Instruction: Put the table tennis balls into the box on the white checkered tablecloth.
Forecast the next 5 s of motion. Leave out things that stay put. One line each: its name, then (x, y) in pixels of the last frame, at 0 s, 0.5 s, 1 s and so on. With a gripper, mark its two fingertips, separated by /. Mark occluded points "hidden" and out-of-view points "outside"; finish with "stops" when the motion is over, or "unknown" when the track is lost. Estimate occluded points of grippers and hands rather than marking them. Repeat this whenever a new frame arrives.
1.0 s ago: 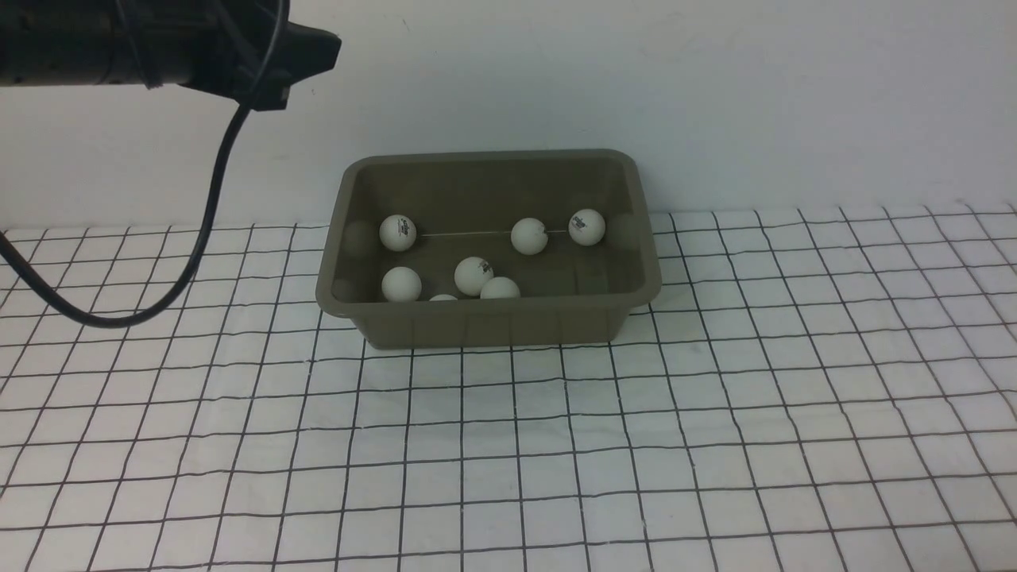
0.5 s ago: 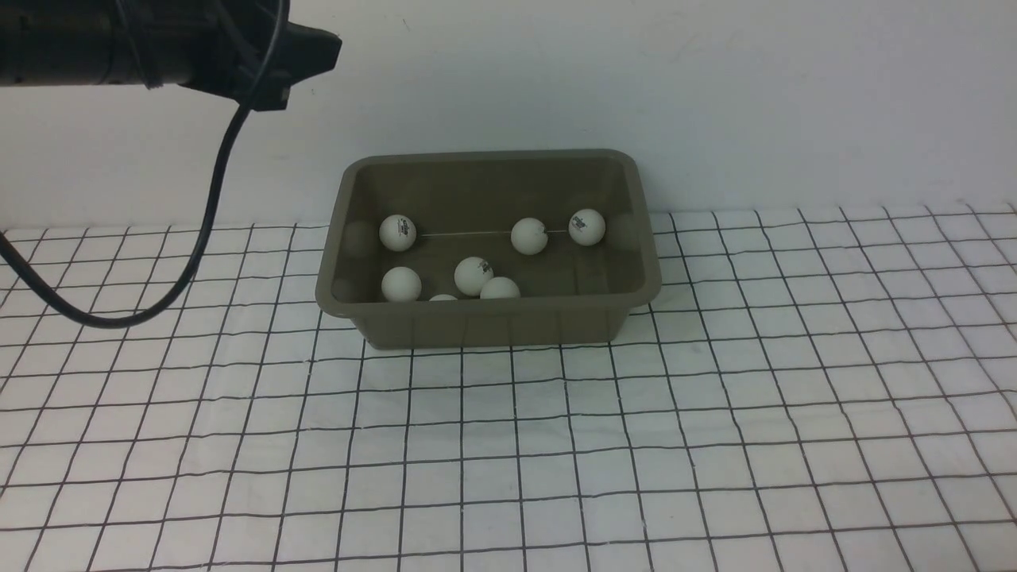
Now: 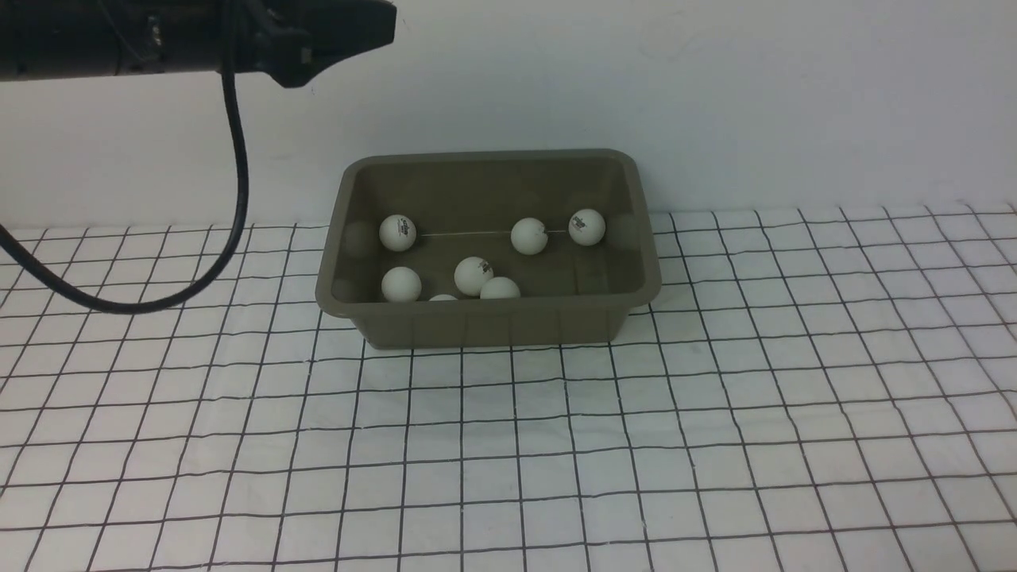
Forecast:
robot's left gripper: (353, 2)/(389, 23) outside outside/(178, 30) outside outside outside outside stops

